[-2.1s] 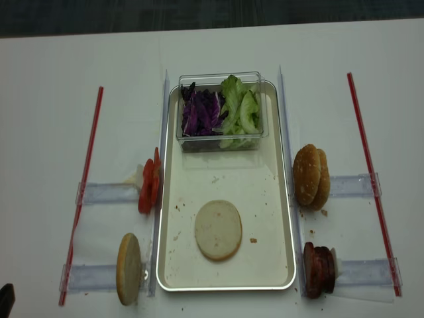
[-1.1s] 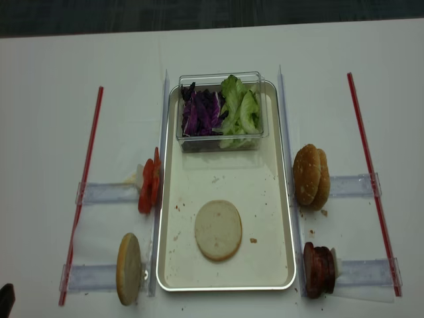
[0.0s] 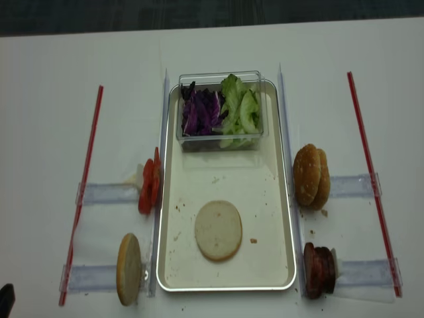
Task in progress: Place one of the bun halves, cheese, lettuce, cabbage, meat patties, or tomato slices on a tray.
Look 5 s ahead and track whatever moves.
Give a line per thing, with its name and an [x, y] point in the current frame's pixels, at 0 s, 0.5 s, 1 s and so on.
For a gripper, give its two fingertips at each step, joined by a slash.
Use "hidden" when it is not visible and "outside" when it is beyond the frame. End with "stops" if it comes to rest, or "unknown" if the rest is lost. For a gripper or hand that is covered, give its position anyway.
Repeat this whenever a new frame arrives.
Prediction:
right gripper: outside outside outside outside [376, 62]/[423, 68] [372, 58]/[423, 65] [367, 52]/[421, 58] [343, 57]/[395, 62] [296, 70]/[345, 73] [249, 84]/[296, 84] [221, 97]/[266, 98]

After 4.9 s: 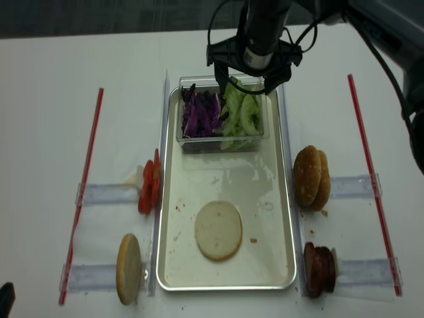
green lettuce leaves: [238, 105] [238, 105] [238, 105] [239, 106] [239, 108] [240, 110] [239, 110] [237, 102] [236, 96] [232, 93] [225, 126]
right gripper: [222, 95]/[267, 95] [219, 105]/[263, 107] [220, 107]/[259, 110] [223, 113]/[258, 114] [228, 117]/[254, 118] [236, 121]/[251, 121] [241, 123]/[246, 123] [240, 110]/[245, 110] [240, 98]/[244, 98] [237, 94]/[241, 94] [230, 127]/[235, 127]

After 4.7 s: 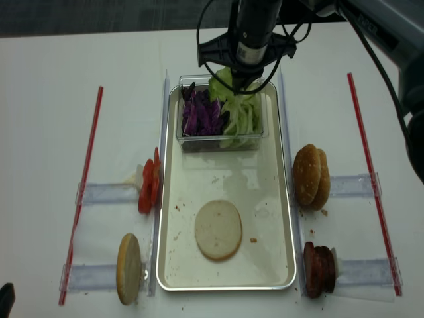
green lettuce leaves: [230, 93] [222, 144] [215, 195] [210, 216] [212, 224] [214, 226] stops
right gripper: [235, 95]/[240, 95] [227, 146]/[232, 145] [219, 197]/[224, 195] [213, 216]/[217, 214] [215, 227]/[220, 225] [216, 233]/[221, 231] [213, 239]/[233, 230] [209, 236]/[242, 221] [199, 204]/[233, 187] [193, 157]/[230, 141] [248, 106]/[285, 97]

